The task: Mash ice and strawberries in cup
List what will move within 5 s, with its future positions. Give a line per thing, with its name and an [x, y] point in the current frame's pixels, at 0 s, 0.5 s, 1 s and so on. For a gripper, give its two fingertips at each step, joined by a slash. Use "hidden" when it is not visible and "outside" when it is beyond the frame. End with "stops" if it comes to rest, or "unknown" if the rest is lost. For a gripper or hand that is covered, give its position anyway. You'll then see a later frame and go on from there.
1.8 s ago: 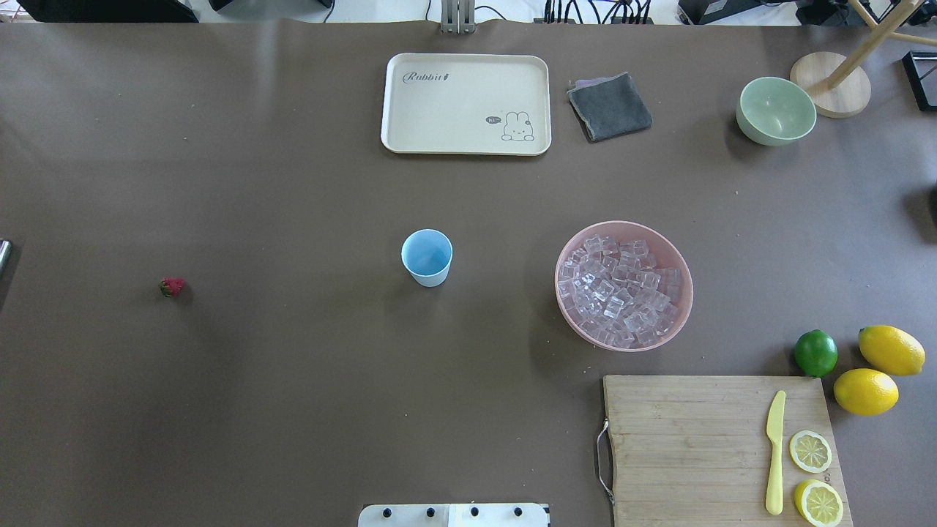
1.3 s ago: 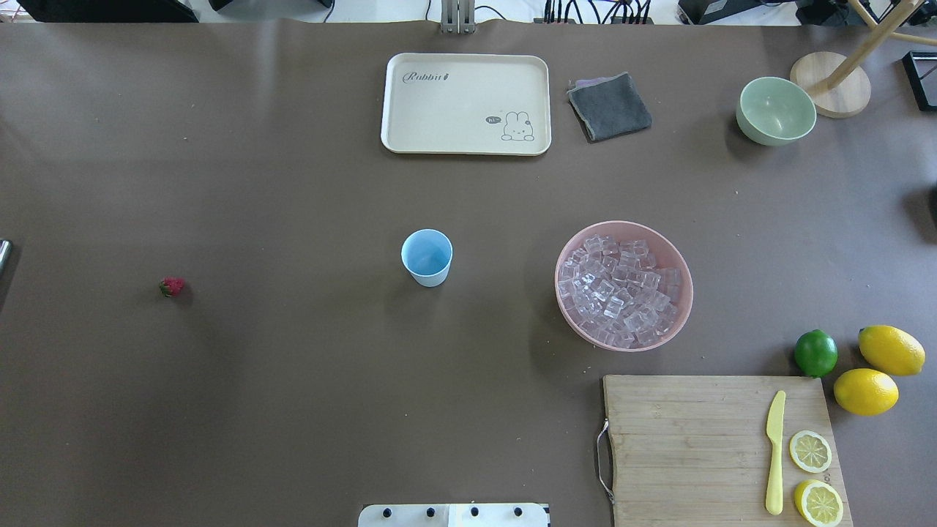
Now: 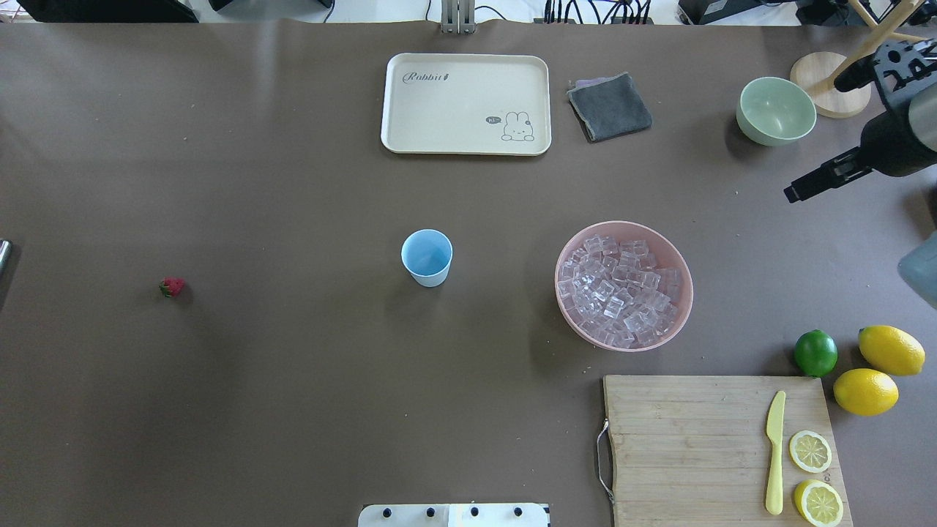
clear ice cube: [615, 307] [615, 307] [615, 307] [615, 307] [615, 307] [615, 307] hidden hidden hidden [548, 264] [481, 242]
robot's right gripper: [791, 195]/[840, 172] [669, 228]/[722, 211] [611, 281]/[663, 260] [597, 307]/[646, 284] [588, 319]/[632, 296] [594, 316]/[630, 297] [593, 311]/[622, 297] [597, 301]/[612, 294] [588, 286]/[604, 279] [534, 260]/[551, 253] [461, 236]/[479, 230]

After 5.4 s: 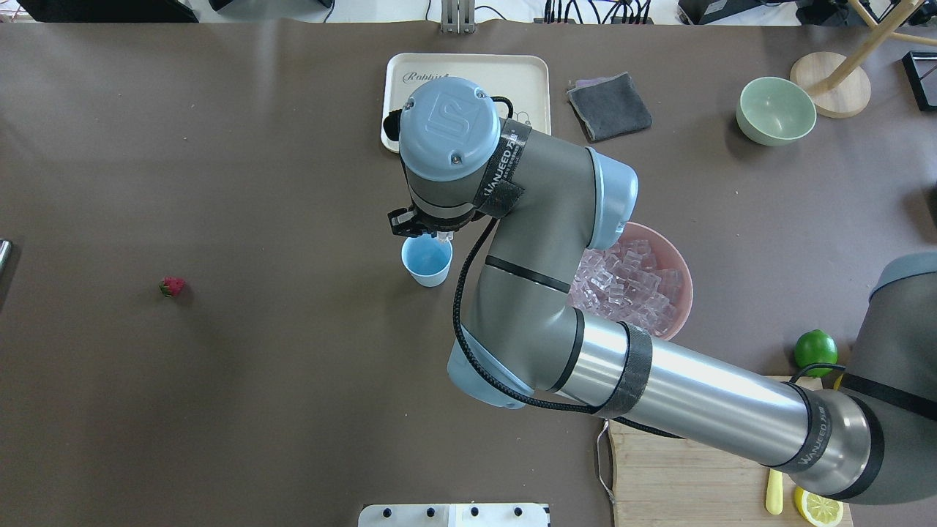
clear ice cube: [444, 234] [429, 233] [423, 242] [424, 263] stops
robot's right gripper: [433, 230]/[451, 225] [418, 227]/[436, 222] [411, 235]/[432, 229] [410, 241]/[464, 226] [496, 247]/[551, 226] [580, 266]/[631, 238] [583, 286]/[633, 257] [587, 291]/[621, 270] [599, 282]/[610, 275] [589, 257]/[600, 250] [538, 233]/[551, 227]

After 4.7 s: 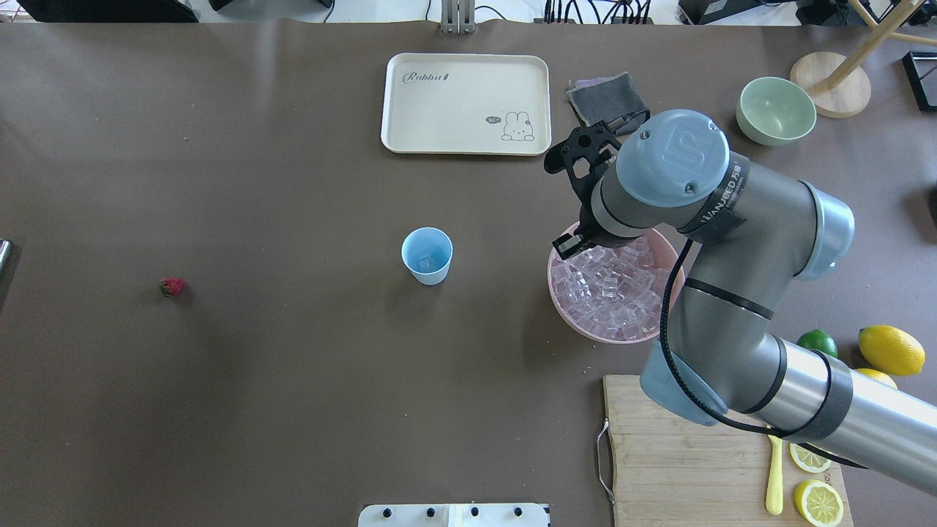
clear ice cube: hidden [470, 230] [441, 234] [427, 253] [426, 262] stops
robot's right gripper: [577, 246]/[590, 239] [510, 230]/[523, 224] [431, 232]/[445, 228] [415, 238]/[431, 233] [408, 245]/[456, 230] [511, 252]/[567, 229] [602, 270]/[655, 243] [610, 271]/[664, 246] [606, 273]/[658, 248] [582, 248]/[636, 224] [583, 236]/[636, 212]

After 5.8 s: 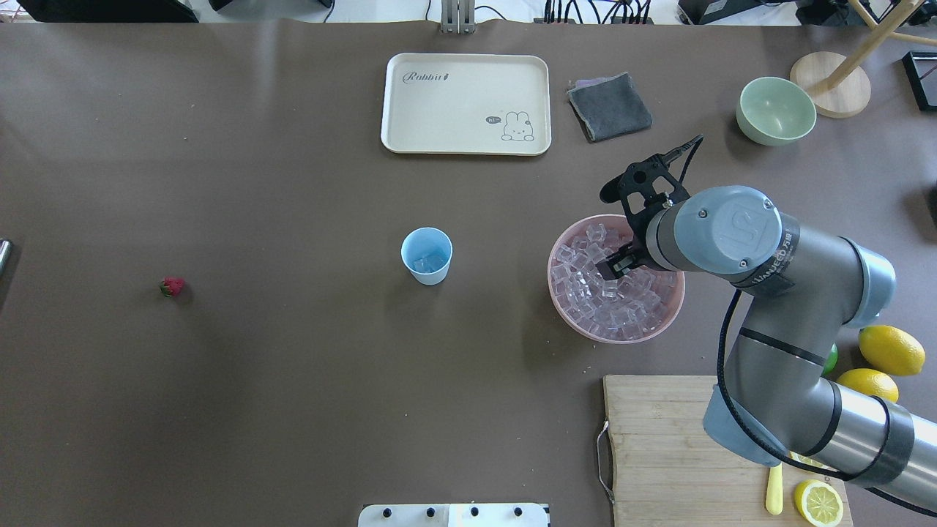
robot's right gripper: [609, 260]/[659, 231] [620, 280]/[669, 249] [613, 295]/[660, 264] [622, 293]/[649, 275] [632, 295]/[654, 278] [635, 296]/[655, 281] [638, 291]/[647, 284] [633, 275]/[642, 269] [609, 292]/[627, 282] [609, 304]/[631, 291] [611, 310]/[634, 296]

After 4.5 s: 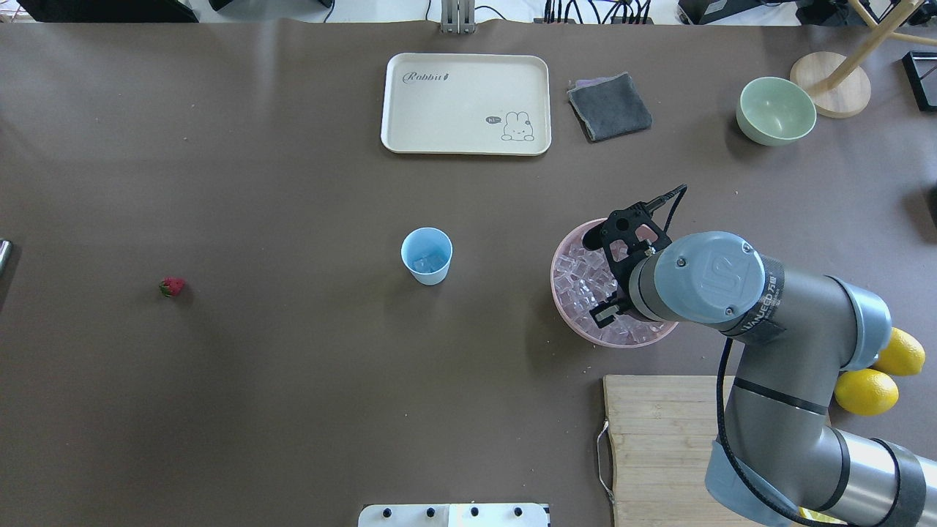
clear ice cube: [627, 318] [627, 318] hidden hidden hidden hidden [526, 274] [470, 257] [435, 248] [434, 254] [430, 261]
robot's right gripper: [609, 304]/[631, 291] [611, 310]/[634, 297] [608, 324]/[637, 307] [620, 320]/[640, 308] [626, 313]/[640, 304] [605, 298]/[620, 289] [508, 260]/[524, 253] [430, 233]/[446, 228] [422, 230]/[438, 226] [420, 232]/[437, 228] [409, 226]/[432, 221]

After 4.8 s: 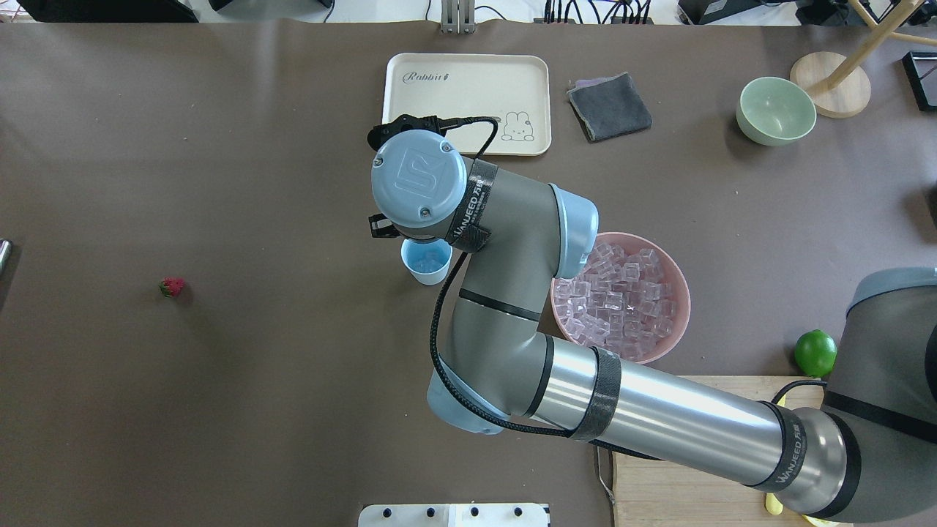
robot's left gripper: outside outside outside outside [3, 233]/[64, 230] [63, 245]/[123, 244] [100, 252]/[156, 256] [135, 261]/[188, 271] [144, 265]/[192, 272] [151, 277]/[189, 280] [172, 287]/[191, 289]
robot's right gripper: [414, 229]/[435, 225] [417, 222]/[452, 214] [538, 198]/[591, 179] [689, 167]/[738, 141] [828, 155]/[872, 123] outside outside outside stops

